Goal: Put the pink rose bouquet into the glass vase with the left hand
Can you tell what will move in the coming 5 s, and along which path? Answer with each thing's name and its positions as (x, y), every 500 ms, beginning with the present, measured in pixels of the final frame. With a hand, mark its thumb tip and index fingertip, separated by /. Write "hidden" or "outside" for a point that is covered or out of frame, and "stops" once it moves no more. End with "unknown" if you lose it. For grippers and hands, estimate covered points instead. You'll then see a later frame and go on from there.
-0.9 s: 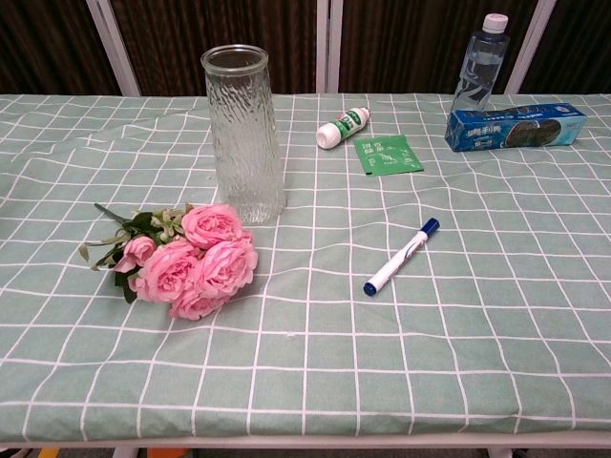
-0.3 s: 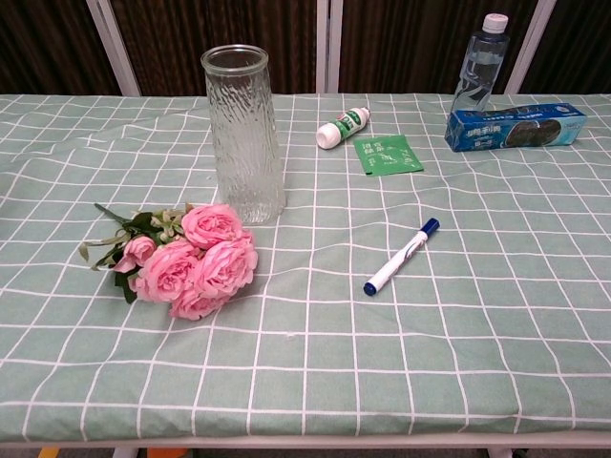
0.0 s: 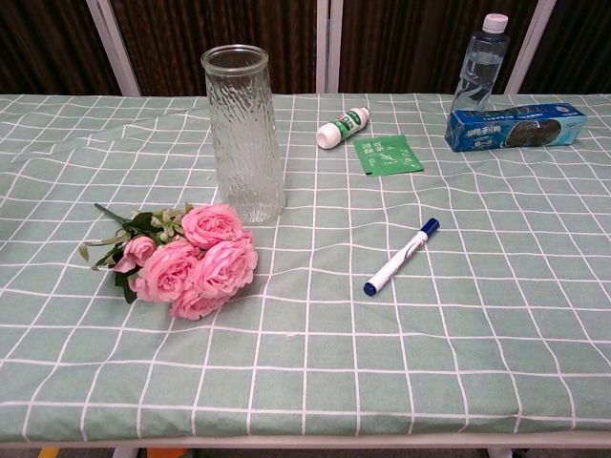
pink rose bouquet: (181, 260) (181, 260) (181, 260) (181, 260) (181, 260) (183, 261) (183, 262) (173, 266) (147, 260) (94, 230) (63, 198)
left robot hand: outside (0, 234)/(16, 98) (63, 288)/(145, 148) (120, 296)/(206, 172) (151, 305)/(238, 195) (164, 312)/(253, 212) (177, 314)/(265, 216) (185, 312)/(251, 235) (178, 298)/(225, 230) (135, 256)/(168, 197) (113, 210)/(128, 162)

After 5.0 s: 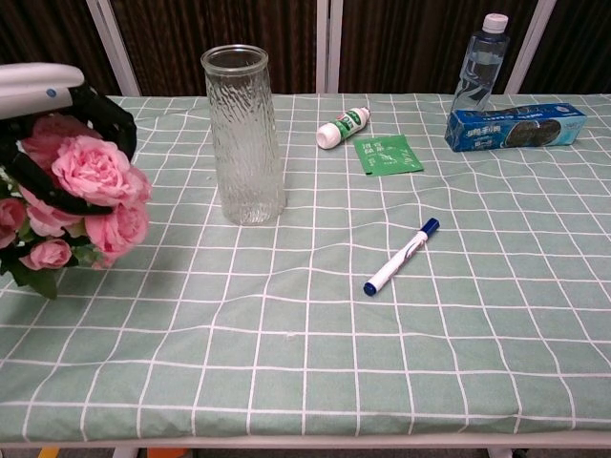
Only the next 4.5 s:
pink rose bouquet: (63, 198) (15, 50) hidden hidden hidden (218, 12) (203, 14) (229, 22) (244, 27) (244, 27)
left robot hand: (113, 210)/(128, 162) (16, 37)/(29, 0) outside outside outside outside outside outside outside outside

